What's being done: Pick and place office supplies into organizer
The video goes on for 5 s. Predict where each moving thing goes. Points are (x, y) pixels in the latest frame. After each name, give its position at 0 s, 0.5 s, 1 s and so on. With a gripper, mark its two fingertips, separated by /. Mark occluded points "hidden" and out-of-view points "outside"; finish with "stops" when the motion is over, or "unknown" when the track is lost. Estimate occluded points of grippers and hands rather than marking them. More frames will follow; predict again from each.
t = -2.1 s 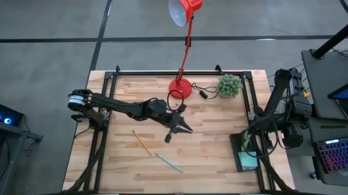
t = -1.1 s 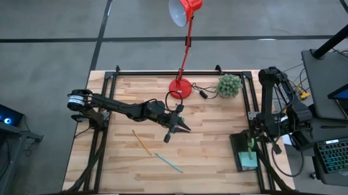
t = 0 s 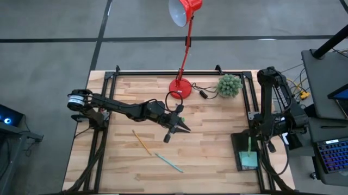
robot's right gripper: (248, 139)/(247, 139) (248, 140)/(248, 138) (251, 139)/(250, 137) (247, 138)/(247, 137) (243, 150)/(243, 149) (245, 148)/(245, 147) (247, 148)/(247, 147) (249, 146)/(249, 145) (252, 141)/(252, 141) (246, 133)/(246, 133) (231, 126)/(231, 126)

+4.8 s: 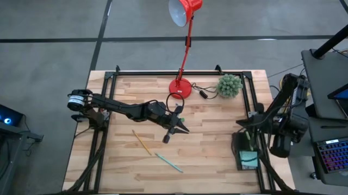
robot's left gripper: (190, 132)/(189, 133) (188, 127)/(188, 129) (185, 123)/(185, 124) (181, 121)/(181, 122) (170, 129)/(169, 133) (147, 140)/(146, 144) (140, 138)/(138, 142) (143, 136)/(141, 140) (143, 136)/(140, 139) (141, 137)/(138, 140) (139, 140)/(139, 140)
robot's right gripper: (236, 122)/(236, 122) (225, 132)/(225, 132) (211, 133)/(211, 133) (204, 115)/(204, 115) stops

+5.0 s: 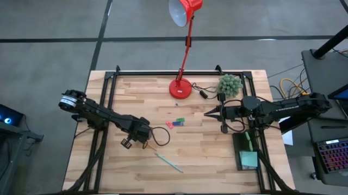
yellow pencil: (144, 141) hidden hidden (172, 131) (180, 127) (185, 127) (185, 127) (185, 125) (186, 122) (196, 121) (214, 120)
robot's left gripper: (139, 140)/(139, 140) (144, 141)/(144, 141) (150, 132)/(150, 132) (172, 130)/(172, 130) (178, 124)/(178, 124) (184, 124)/(184, 124) (185, 124)/(185, 124) (185, 123)/(185, 123) (185, 123)/(185, 124) (184, 118)/(185, 124) (184, 118)/(185, 125)
robot's right gripper: (204, 115)/(204, 115) (204, 114)/(204, 114) (205, 112)/(205, 112) (202, 118)/(201, 112) (201, 127)/(199, 118) (189, 129)/(187, 120) (186, 130)/(183, 122) (185, 128)/(184, 123) (184, 124)/(184, 124) (196, 116)/(196, 116) (215, 113)/(215, 113)

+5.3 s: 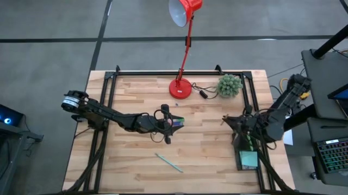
yellow pencil: (225, 120) (238, 128) (253, 137) (268, 149) (264, 138) (260, 127) (259, 122) (271, 133) (273, 135) (270, 133) (258, 133)
robot's right gripper: (223, 117)/(223, 117) (235, 127)/(236, 127) (252, 136)/(252, 136) (266, 155)/(266, 154) (266, 153)/(266, 153) (257, 128)/(257, 128) (255, 124)/(255, 124) (275, 136)/(275, 136) (273, 137)/(273, 137) (268, 132)/(267, 132) (256, 142)/(256, 142)

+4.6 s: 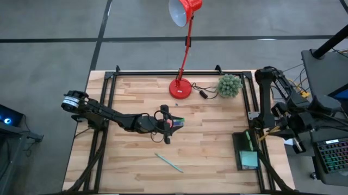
yellow pencil: (270, 133) (255, 133) (240, 133) (228, 130) (227, 115) (232, 113) (238, 111) (238, 119) (238, 124) (240, 127) (241, 130)
robot's right gripper: (268, 134)/(268, 134) (253, 138)/(253, 138) (239, 120)/(239, 120) (219, 132)/(219, 132) (224, 114)/(224, 114) (236, 114)/(236, 114) (236, 111)/(236, 111) (237, 121)/(238, 121) (236, 123)/(236, 123) (237, 124)/(237, 124) (238, 128)/(238, 128)

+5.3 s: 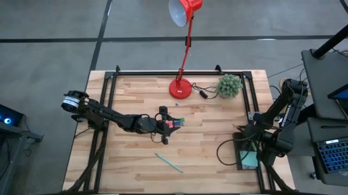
robot's left gripper: (181, 120)/(181, 127) (181, 120)/(181, 127) (185, 121)/(185, 129) (187, 122)/(187, 129) (203, 123)/(202, 131) (218, 125)/(216, 132) (229, 120)/(228, 128) (232, 122)/(231, 130) (234, 122)/(233, 129) stops

